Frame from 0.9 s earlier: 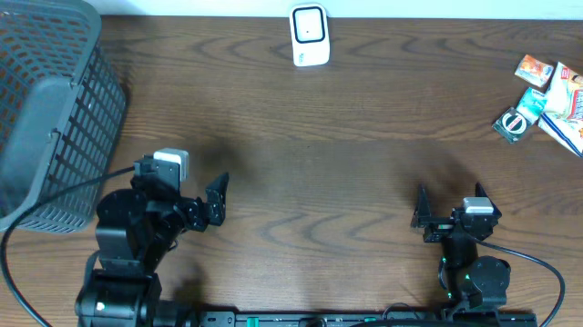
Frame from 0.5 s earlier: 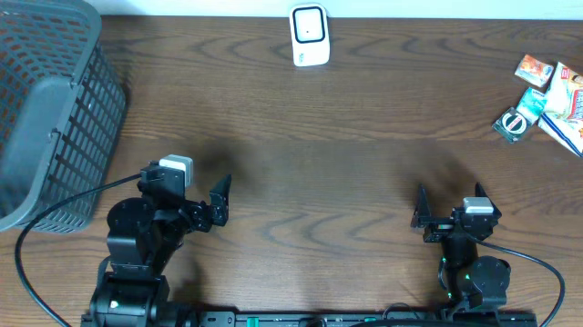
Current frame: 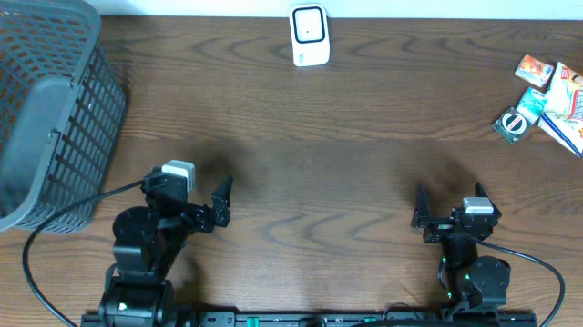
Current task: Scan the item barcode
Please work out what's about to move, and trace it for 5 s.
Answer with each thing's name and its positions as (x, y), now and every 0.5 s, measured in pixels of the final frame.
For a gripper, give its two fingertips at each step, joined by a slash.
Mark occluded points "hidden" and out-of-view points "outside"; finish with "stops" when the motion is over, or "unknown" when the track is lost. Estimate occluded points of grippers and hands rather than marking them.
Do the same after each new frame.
robot's left gripper: (184, 166)/(230, 177) (186, 172)/(231, 184) (182, 175)/(227, 186) (172, 183)/(218, 189) (169, 183)/(216, 189) (164, 184)/(211, 188) stops

